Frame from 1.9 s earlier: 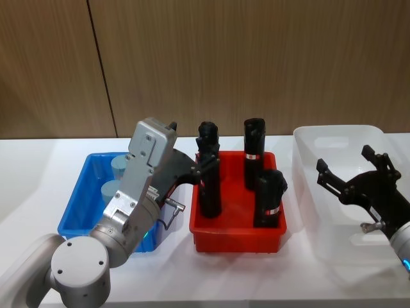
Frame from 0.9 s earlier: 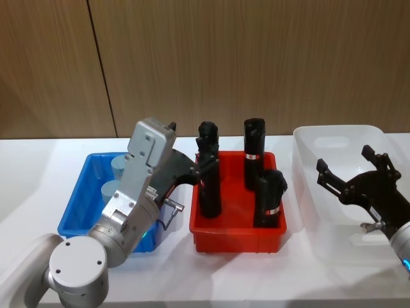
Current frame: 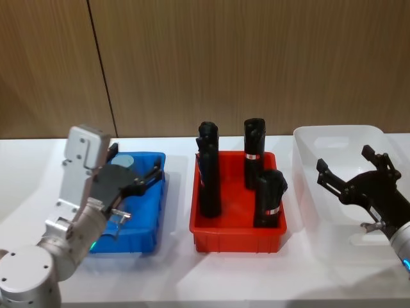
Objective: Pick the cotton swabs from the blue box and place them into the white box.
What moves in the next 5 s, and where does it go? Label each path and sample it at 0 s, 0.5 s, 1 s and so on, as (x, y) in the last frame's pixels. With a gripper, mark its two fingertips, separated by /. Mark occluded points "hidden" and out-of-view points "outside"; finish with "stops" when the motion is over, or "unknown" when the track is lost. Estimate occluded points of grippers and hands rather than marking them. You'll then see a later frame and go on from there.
cotton swab jar with blue lid: (115, 202) (115, 202) (116, 202) (117, 201) (117, 201) (120, 201) (119, 201) (119, 201) (127, 186) (136, 171) (147, 160)
robot's left gripper: (116, 148)/(156, 161) (96, 164)/(136, 173) (90, 177)/(127, 184) (84, 184)/(121, 189) (94, 185)/(129, 189) (106, 185)/(140, 189) (102, 186)/(135, 191) (106, 187)/(130, 191) (107, 179)/(130, 183) (115, 154)/(139, 160) (135, 143)/(157, 152)

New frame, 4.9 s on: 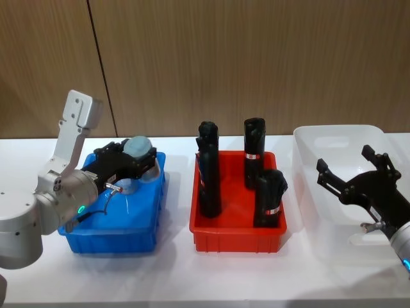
cotton swab jar with blue lid: (142, 159) (168, 163) (194, 169) (218, 179) (229, 184) stops
robot's left gripper: (130, 144)/(153, 152) (154, 144)/(175, 154) (184, 150)/(200, 162) (210, 159)/(223, 173) (220, 162)/(232, 177) (223, 162)/(234, 178) stops
robot's right gripper: (322, 164)/(365, 151) (322, 164)/(365, 151) (322, 164)/(365, 151) (322, 164)/(365, 151) (322, 164)/(365, 151) (317, 165)/(359, 150) (298, 171)/(335, 151) (277, 182)/(307, 155) (262, 195)/(285, 164) (253, 200)/(273, 169) (247, 205)/(267, 175)

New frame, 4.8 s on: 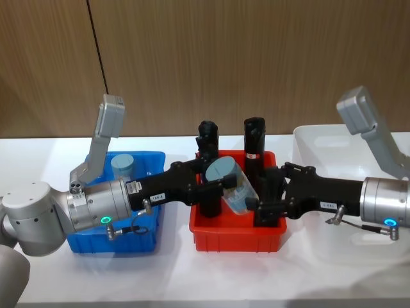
cotton swab jar with blue lid: (232, 185) (232, 185) (232, 185) (232, 185) (232, 185) (232, 184) (245, 181) (275, 169) (313, 154) (335, 155) (335, 175)
robot's right gripper: (250, 202)/(269, 172) (244, 207)/(263, 177) (236, 205)/(256, 176) (229, 207)/(248, 177) (227, 203)/(241, 182) (227, 200)/(240, 180) (238, 198)/(251, 178) (267, 186)/(281, 169) (305, 167)/(323, 154) (335, 163)/(354, 151) (340, 172)/(365, 156)

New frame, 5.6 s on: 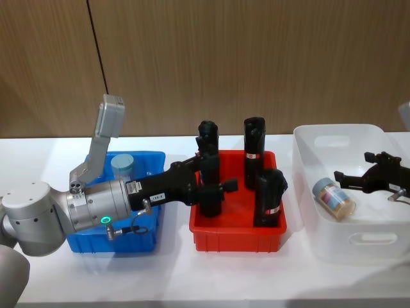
robot's left gripper: (220, 159)/(237, 183) (219, 160)/(240, 183) (214, 158)/(240, 182) (206, 153)/(237, 176) (196, 144)/(231, 167) (184, 133)/(222, 155) (175, 126)/(216, 147) stops
robot's right gripper: (338, 176)/(367, 158) (329, 176)/(359, 158) (318, 174)/(353, 156) (316, 169)/(356, 153) (322, 164)/(365, 151) (322, 164)/(365, 151) (322, 164)/(365, 151) (321, 164)/(365, 151) (311, 172)/(352, 158) (292, 187)/(329, 171) (281, 192)/(315, 176)

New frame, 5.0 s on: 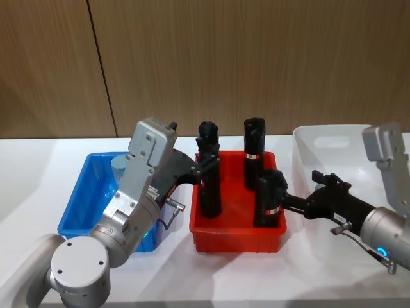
black trash bag roll: (269, 201) (269, 201) (269, 201) (269, 201) (269, 200) (268, 199) (277, 178) (288, 152) (321, 119) (341, 120) (347, 138)
robot's right gripper: (281, 192)/(315, 176) (269, 192)/(301, 175) (258, 192)/(289, 174) (252, 190)/(284, 171) (253, 188)/(281, 172) (259, 184)/(275, 174) (264, 167)/(278, 159) (286, 129)/(299, 123) (318, 96)/(332, 90) (341, 96)/(356, 90) (345, 117)/(360, 112)

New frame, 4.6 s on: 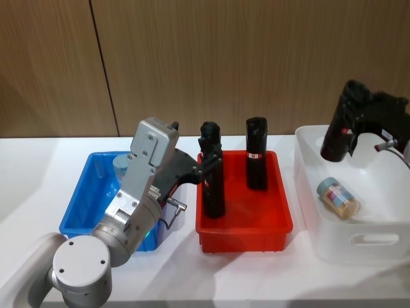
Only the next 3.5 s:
cotton swab jar with blue lid: (338, 198) (337, 198) (343, 190) (348, 184) stops
black trash bag roll: (345, 121) (348, 142) (345, 180) (341, 211) stops
robot's right gripper: (343, 100)/(358, 94) (345, 121)/(361, 115) (339, 130)/(371, 119) (339, 131)/(377, 118) (336, 136)/(375, 123) (327, 150)/(368, 137) (322, 162)/(365, 149) (322, 164)/(365, 151)

